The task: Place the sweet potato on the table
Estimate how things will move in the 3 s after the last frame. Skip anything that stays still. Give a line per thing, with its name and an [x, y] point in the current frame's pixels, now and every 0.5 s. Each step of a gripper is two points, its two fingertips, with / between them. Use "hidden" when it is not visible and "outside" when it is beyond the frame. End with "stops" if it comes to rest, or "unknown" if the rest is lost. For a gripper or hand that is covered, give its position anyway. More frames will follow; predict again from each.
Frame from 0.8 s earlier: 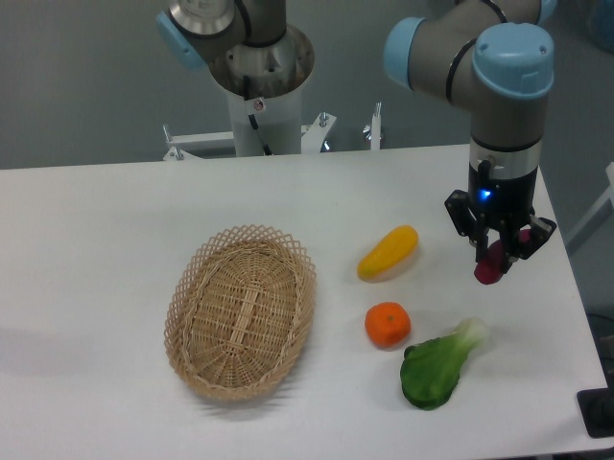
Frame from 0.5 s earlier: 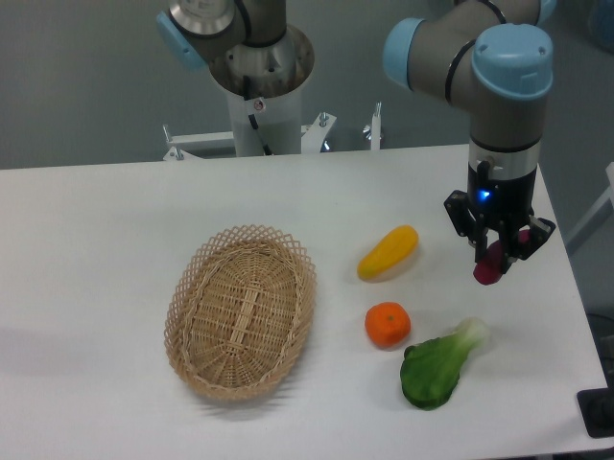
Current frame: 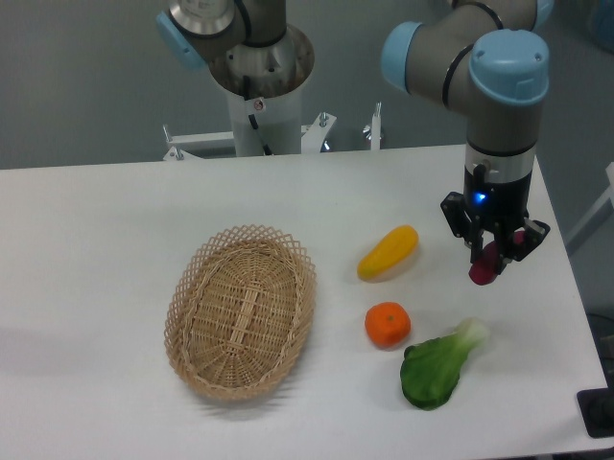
purple sweet potato: [496, 259] [485, 271] [472, 289] [460, 280] [455, 278] stops
gripper: [500, 270]/[477, 260] [490, 280]/[469, 272] [481, 300]/[464, 289] [468, 286]/[454, 274] [467, 287]/[442, 265] [501, 280]/[455, 255] [574, 266]/[513, 248]

